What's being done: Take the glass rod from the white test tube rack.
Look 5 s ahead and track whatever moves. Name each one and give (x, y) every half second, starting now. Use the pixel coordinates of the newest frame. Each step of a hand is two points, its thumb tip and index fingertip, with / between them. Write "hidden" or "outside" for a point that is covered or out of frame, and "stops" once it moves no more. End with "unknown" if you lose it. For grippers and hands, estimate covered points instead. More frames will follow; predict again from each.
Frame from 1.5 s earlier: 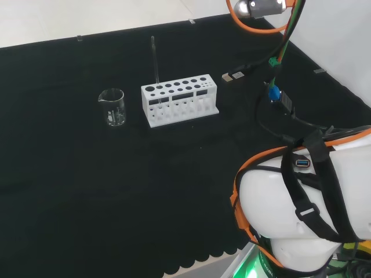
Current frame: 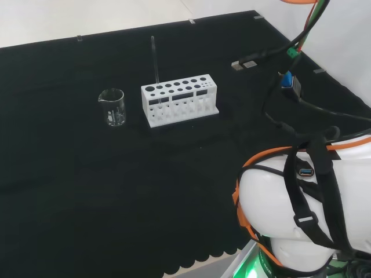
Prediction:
five-fingered robot hand: outside outside outside outside outside outside (148, 7)/(145, 0) (154, 16)/(149, 2) (149, 26)/(145, 13) (145, 36)/(141, 24) (145, 43)/(141, 32)

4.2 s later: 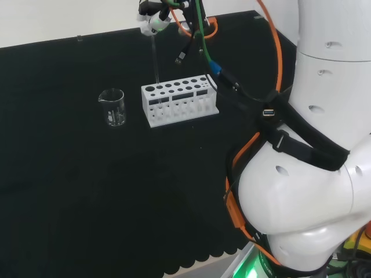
glass rod: (157, 76) (157, 76) (157, 76) (157, 76) (157, 76) (157, 76) (157, 76) (157, 76) (158, 76) (157, 64) (157, 50)
five-fingered robot hand: (145, 31)/(141, 19) (145, 39)/(141, 27) (146, 45)/(142, 34) (148, 46)/(144, 36) (152, 47)/(148, 39) (152, 49)/(147, 42) (152, 48)/(148, 43) (152, 48)/(148, 44) (153, 51)/(149, 47) (153, 42)/(149, 38) (153, 30)/(149, 26)

